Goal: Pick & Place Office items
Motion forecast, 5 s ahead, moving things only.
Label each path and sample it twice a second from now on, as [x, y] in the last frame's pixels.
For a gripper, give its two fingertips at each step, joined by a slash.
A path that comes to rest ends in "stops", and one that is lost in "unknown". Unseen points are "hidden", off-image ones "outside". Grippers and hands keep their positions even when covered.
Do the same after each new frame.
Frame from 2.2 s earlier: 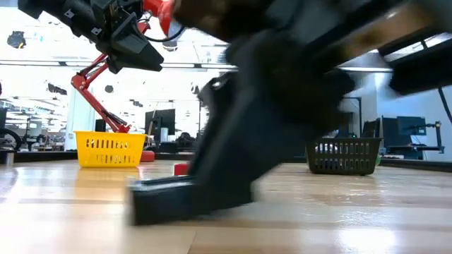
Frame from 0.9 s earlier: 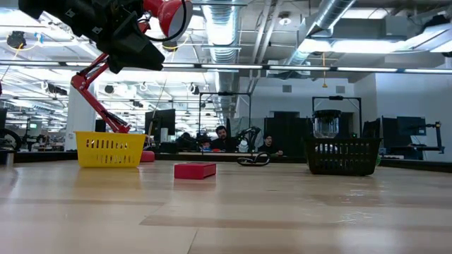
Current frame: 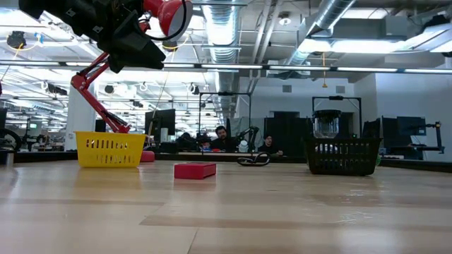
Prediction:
green wristwatch: [372, 159] [372, 159] [372, 159] [372, 159] [372, 159] [372, 159] [372, 159] [371, 154] [364, 131] [358, 109] [357, 89]
robot's left gripper: [164, 66]/[165, 59] [164, 66]/[165, 59] [164, 65]/[166, 58] [165, 65]/[166, 58] [165, 64]/[166, 57] [159, 78]/[161, 72] [160, 78]/[162, 71] [162, 76]/[163, 69] [162, 75]/[163, 68] [163, 73]/[164, 66] [164, 71]/[165, 64]
robot's right gripper: outside outside outside [411, 100]/[402, 101] [371, 118]/[382, 116] [367, 144]/[376, 138] [365, 162]/[372, 154] [365, 160]/[370, 156] [370, 155]/[371, 155] [352, 109]/[353, 109] [342, 76]/[342, 76]

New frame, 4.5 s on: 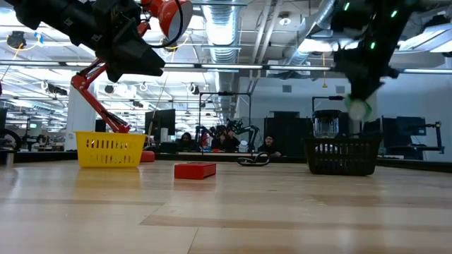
green wristwatch: [358, 109] [357, 89] [357, 69] [350, 71] [341, 69] [316, 62] [284, 68] [245, 56] [228, 46] [228, 44] [231, 43]
robot's left gripper: [163, 73]/[164, 66] [164, 71]/[165, 64] [164, 70]/[165, 63] [165, 69]/[166, 61] [177, 46]/[179, 38] [178, 43]/[180, 34] [179, 42]/[180, 33] [184, 43]/[186, 35] [207, 57]/[209, 50] [224, 51]/[226, 43] [227, 48]/[229, 40]
robot's right gripper: [352, 109]/[353, 109] [342, 76]/[342, 76] [340, 68]/[340, 69] [339, 75]/[339, 75] [325, 67]/[325, 67] [296, 53]/[296, 54] [271, 61]/[271, 61] [230, 49]/[230, 50] [215, 36]/[215, 37] [215, 30]/[215, 32] [221, 31]/[221, 32]

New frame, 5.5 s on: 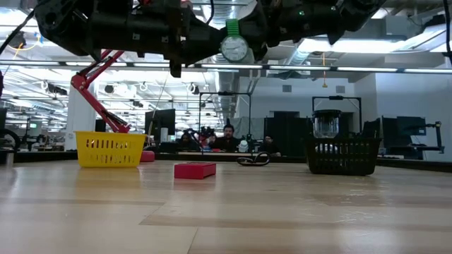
green wristwatch: [234, 42] [232, 31] [232, 27] [226, 48] [220, 75] [205, 95] [176, 104] [148, 112] [132, 122] [130, 136] [124, 147]
robot's left gripper: [227, 47]/[229, 39] [227, 47]/[229, 38] [232, 35]/[233, 29] [232, 37]/[233, 36] [231, 55]/[231, 55] [223, 76]/[224, 76] [205, 74]/[205, 74] [153, 96]/[154, 96] [134, 122]/[134, 121] [133, 124]/[135, 122] [137, 120]/[141, 117]
robot's right gripper: [220, 33]/[220, 34] [219, 17]/[219, 18] [219, 15]/[219, 16] [220, 19]/[219, 21] [226, 48]/[225, 54] [243, 87]/[243, 91] [248, 93]/[248, 97] [250, 95]/[249, 99] [250, 95]/[249, 99] [250, 95]/[249, 99] [247, 91]/[247, 95]

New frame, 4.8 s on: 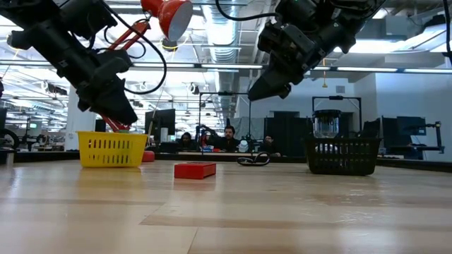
robot's left gripper: [132, 124]/[137, 121] [147, 108]/[152, 104] [157, 96]/[161, 90] [157, 96]/[161, 90] [157, 96]/[161, 90] [157, 96]/[161, 90] [158, 94]/[162, 88] [158, 93]/[163, 87] stops
robot's right gripper: [249, 94]/[249, 98] [246, 90]/[246, 94] [247, 54]/[241, 59] [231, 5]/[224, 6] [205, 70]/[197, 70] [203, 134]/[192, 132] [207, 123]/[197, 121] [219, 127]/[208, 124] [207, 125]/[197, 121] [217, 133]/[182, 120] [209, 135]/[178, 122]

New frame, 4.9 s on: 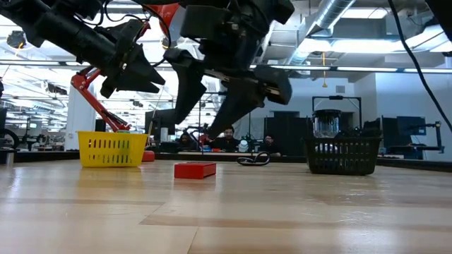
red rectangular box: [195, 170] [195, 170] [191, 170] [189, 169] [190, 170] [207, 169] [230, 138] [270, 51] [339, 47] hidden hidden
robot's left gripper: [160, 91]/[165, 84] [161, 89]/[166, 82] [162, 86]/[167, 79] [163, 85]/[168, 78] [164, 84]/[168, 77] [164, 83]/[169, 75] [165, 82]/[169, 74] stops
robot's right gripper: [210, 136]/[179, 122] [207, 156]/[174, 143] [211, 177]/[179, 165] [213, 178]/[183, 169] [207, 176]/[193, 172] [222, 174]/[213, 175] [246, 138]/[238, 142] [286, 51]/[276, 64] [356, 49]/[340, 62] outside/[428, 78] outside

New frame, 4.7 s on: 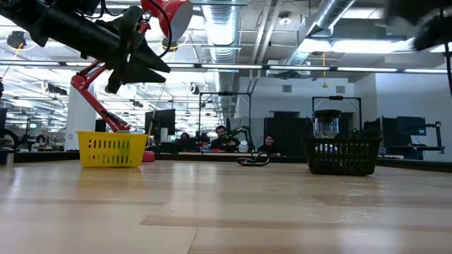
robot's left gripper: [166, 80]/[170, 71] [166, 79]/[171, 71] [167, 78]/[171, 69] [168, 75]/[172, 66] [169, 73]/[173, 64] [170, 72]/[173, 63] [182, 19]/[181, 6] outside outside outside outside
robot's right gripper: outside outside outside outside [342, 66]/[341, 66] [327, 55]/[326, 55] [329, 59]/[328, 59] [313, 30]/[312, 30] [285, 43]/[278, 47] [293, 60]/[285, 65] [293, 60]/[286, 65]

